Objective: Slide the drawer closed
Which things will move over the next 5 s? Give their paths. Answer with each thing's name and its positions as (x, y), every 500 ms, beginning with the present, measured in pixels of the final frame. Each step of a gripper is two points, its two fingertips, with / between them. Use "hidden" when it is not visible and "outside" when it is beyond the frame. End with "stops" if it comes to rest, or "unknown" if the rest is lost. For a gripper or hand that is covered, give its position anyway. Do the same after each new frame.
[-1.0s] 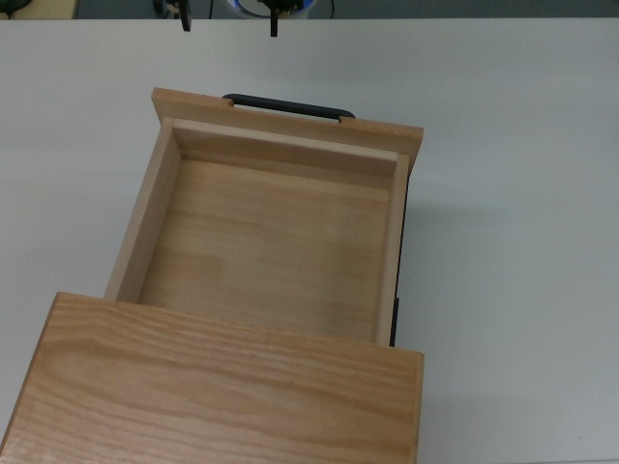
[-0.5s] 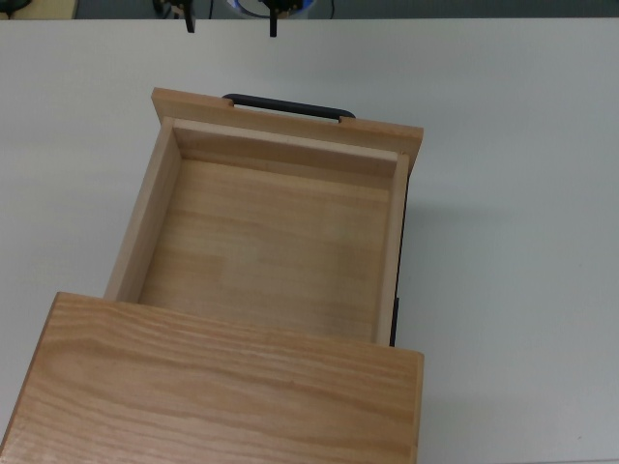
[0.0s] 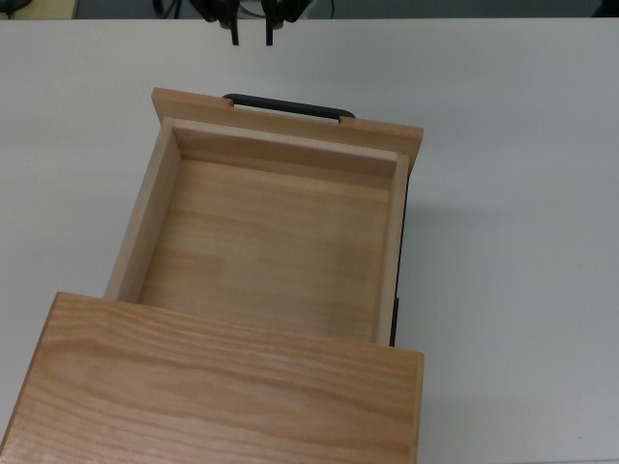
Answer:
wooden drawer with black handle: (271, 222) (271, 222) (270, 225) (254, 298) (230, 405) (221, 446) stops
gripper: (236, 40)/(270, 40) (258, 76)/(258, 76) (259, 101)/(259, 101) (261, 166)/(262, 166) (260, 303)/(261, 303) (258, 338)/(259, 338) (243, 268)/(244, 268) (249, 89)/(250, 89) (194, 36)/(212, 37) (167, 22)/(233, 26) (162, 16)/(245, 21)

